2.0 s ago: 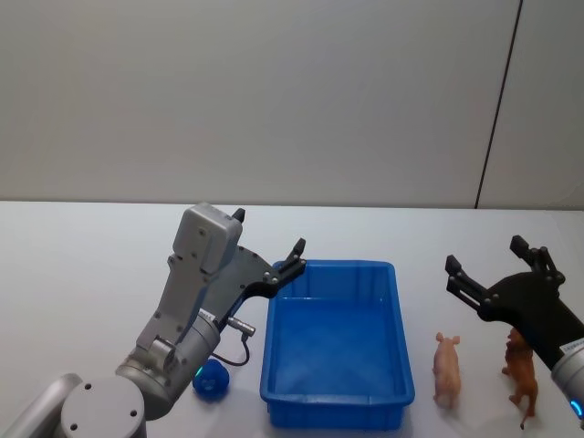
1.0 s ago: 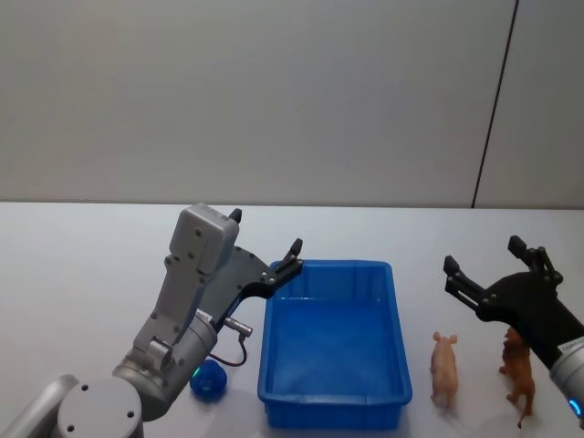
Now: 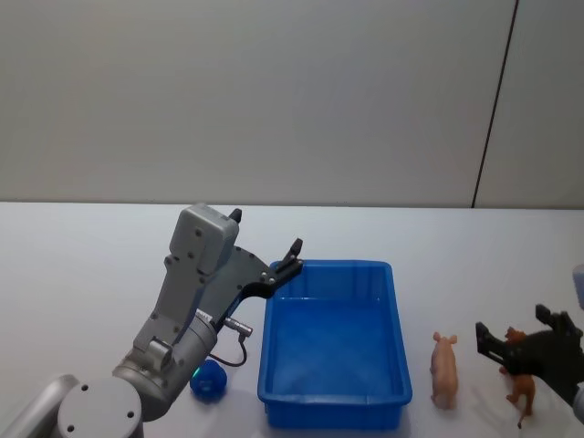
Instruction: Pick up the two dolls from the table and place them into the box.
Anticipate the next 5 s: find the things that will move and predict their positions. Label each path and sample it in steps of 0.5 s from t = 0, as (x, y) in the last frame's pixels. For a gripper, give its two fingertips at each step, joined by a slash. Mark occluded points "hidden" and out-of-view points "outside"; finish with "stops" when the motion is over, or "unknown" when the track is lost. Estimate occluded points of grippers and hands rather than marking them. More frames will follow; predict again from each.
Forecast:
brown toy lion: (519, 371) (519, 371) (519, 371) (519, 367) (514, 349) (497, 299) (451, 290) (378, 334) (309, 348) (296, 347) (296, 347)
robot's right gripper: (478, 329)/(533, 311) (488, 357)/(542, 341) (491, 375)/(545, 360) (494, 380)/(532, 372) (502, 360)/(521, 356) (492, 305)/(512, 300) (443, 275)/(462, 268) (377, 297)/(395, 287) (349, 322)/(386, 299) (375, 321)/(424, 297) (409, 347)/(458, 327)

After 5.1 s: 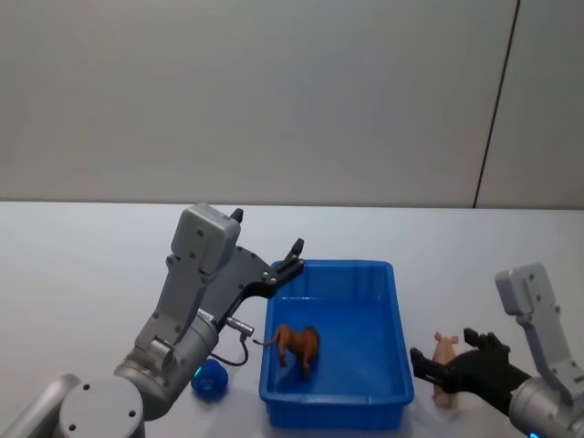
pink toy pig: (445, 370) (445, 370) (442, 343) (438, 316) (427, 289) (382, 282) (331, 339) (328, 343) stops
robot's left gripper: (236, 211)/(294, 240) (236, 211)/(294, 240) (236, 211)/(294, 240) (236, 211)/(294, 240) (236, 211)/(294, 240) (236, 211)/(294, 240) (236, 211)/(294, 240) (236, 211)/(294, 240) (229, 215)/(287, 244) (187, 255)/(245, 282) (167, 306)/(223, 331)
robot's right gripper: (411, 355)/(461, 335) (411, 383)/(458, 365) (420, 381)/(446, 372) (429, 351)/(448, 344) (419, 301)/(439, 292) (378, 288)/(398, 277) (351, 295)/(393, 272) (384, 282)/(433, 256) (405, 280)/(454, 254) (411, 280)/(461, 253) (413, 279)/(462, 252)

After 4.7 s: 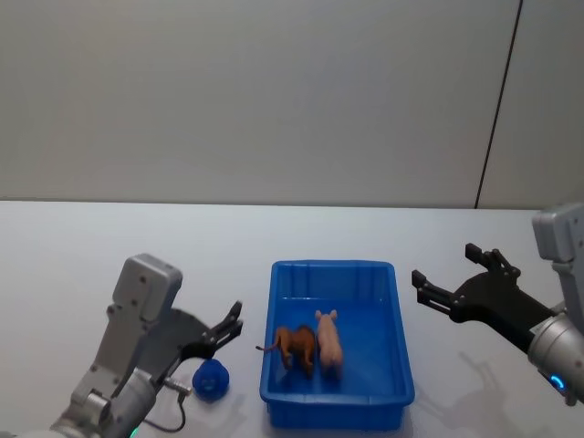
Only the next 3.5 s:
round blue toy: (209, 380) (209, 380) (209, 380) (209, 380) (209, 380) (214, 358) (257, 323) (300, 288)
robot's left gripper: (174, 277)/(232, 302) (168, 322)/(222, 347) (177, 346)/(226, 374) (183, 358)/(228, 386) (194, 366)/(220, 383) (204, 346)/(224, 360) (247, 286)/(263, 299) (290, 253)/(319, 279)

